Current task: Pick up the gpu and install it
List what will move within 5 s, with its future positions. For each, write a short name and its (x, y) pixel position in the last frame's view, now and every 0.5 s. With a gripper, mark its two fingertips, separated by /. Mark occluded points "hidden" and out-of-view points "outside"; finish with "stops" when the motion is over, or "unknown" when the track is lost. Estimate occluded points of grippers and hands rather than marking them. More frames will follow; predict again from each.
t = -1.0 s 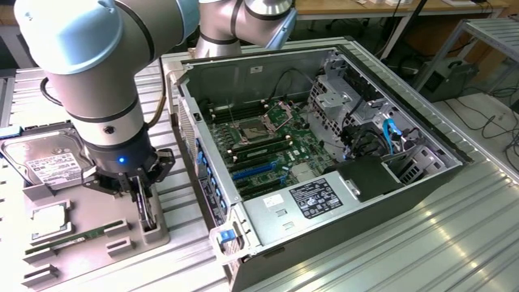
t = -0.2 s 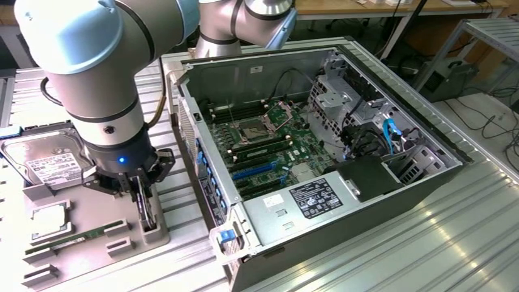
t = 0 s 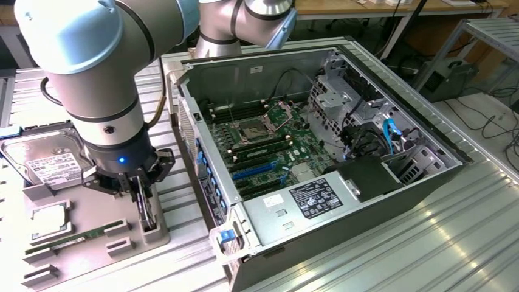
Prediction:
graphics card: (144, 200) (139, 194) (136, 188) (133, 182) (132, 180) (131, 178) (131, 178) (130, 176) (128, 171) (125, 164) (122, 154)
gripper: (146, 194)/(135, 197) (144, 190)/(133, 193) (142, 183)/(131, 186) (140, 177)/(129, 180) (139, 172)/(127, 176) (139, 172)/(127, 176) (139, 172)/(127, 175) (138, 172)/(126, 175) (137, 166)/(124, 170) (134, 158)/(121, 161) (130, 147)/(116, 150)

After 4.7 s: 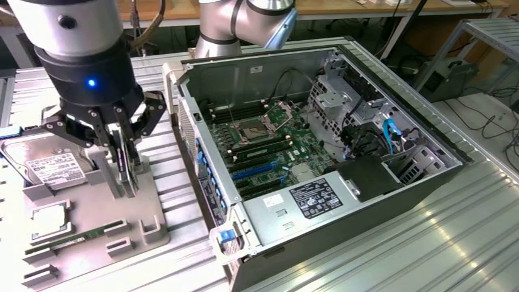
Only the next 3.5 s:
graphics card: (124, 161) (121, 150) (117, 138) (113, 127) (110, 118) (108, 110) (105, 101) (103, 93)
gripper: (132, 154)/(119, 157) (129, 143)/(115, 146) (125, 132)/(110, 134) (121, 121)/(106, 124) (117, 108)/(101, 111) (113, 96)/(96, 99) (111, 90)/(93, 92) (112, 89)/(94, 92)

